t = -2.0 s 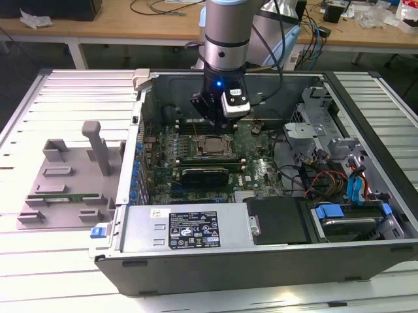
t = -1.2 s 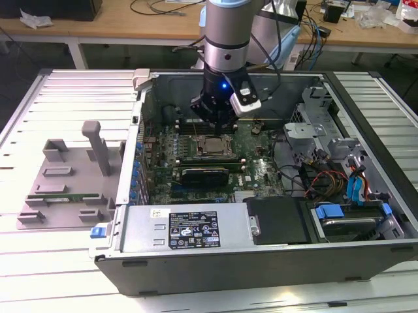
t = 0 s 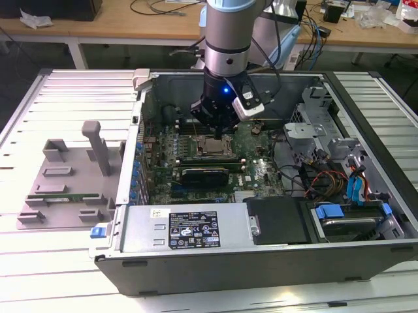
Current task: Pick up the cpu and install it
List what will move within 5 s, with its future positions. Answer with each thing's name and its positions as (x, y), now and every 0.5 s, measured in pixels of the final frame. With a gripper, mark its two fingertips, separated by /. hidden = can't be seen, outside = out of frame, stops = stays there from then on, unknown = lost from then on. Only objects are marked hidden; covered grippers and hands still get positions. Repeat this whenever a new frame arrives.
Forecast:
gripper: (218, 138)/(218, 138) (215, 138)/(214, 138) (213, 141)/(213, 141) (208, 144)/(207, 144) (204, 145)/(204, 145) (203, 147)/(202, 147) (202, 147)/(202, 148) (202, 146)/(202, 146) (203, 144)/(203, 144) (203, 139)/(203, 139) (206, 139)/(205, 139)

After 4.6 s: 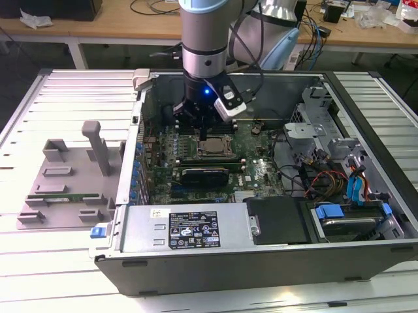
gripper: (203, 139)/(203, 139) (208, 139)/(207, 139) (217, 139)/(217, 139) (217, 138)/(217, 138) (217, 138)/(217, 138) (217, 138)/(217, 138) (217, 138)/(217, 138) (218, 135)/(217, 135) (216, 135)/(216, 135) (208, 135)/(208, 135) (208, 134)/(208, 134)

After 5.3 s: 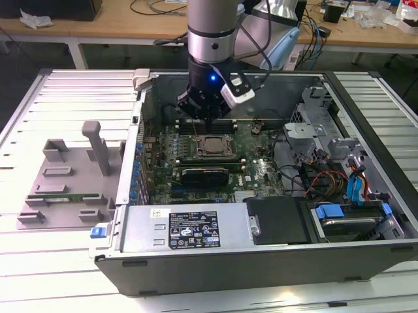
gripper: (208, 130)/(208, 130) (207, 130)/(207, 130) (196, 130)/(195, 130) (191, 131)/(191, 131) (189, 127)/(188, 127) (188, 123)/(188, 123) stops

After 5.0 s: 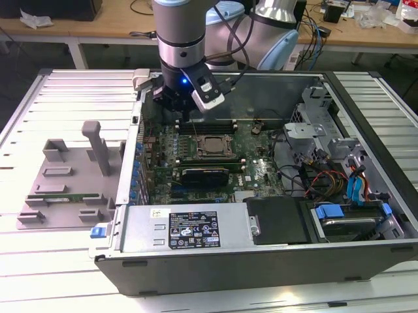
thin metal CPU socket lever: (195, 128) (197, 127) (201, 127) (209, 129) stops
gripper: (187, 120)/(186, 120) (188, 120)/(187, 120) (200, 120)/(200, 120) (202, 121)/(202, 121) (204, 122)/(203, 122) (206, 122)/(206, 122) (208, 122)/(207, 122) (212, 123)/(211, 123) stops

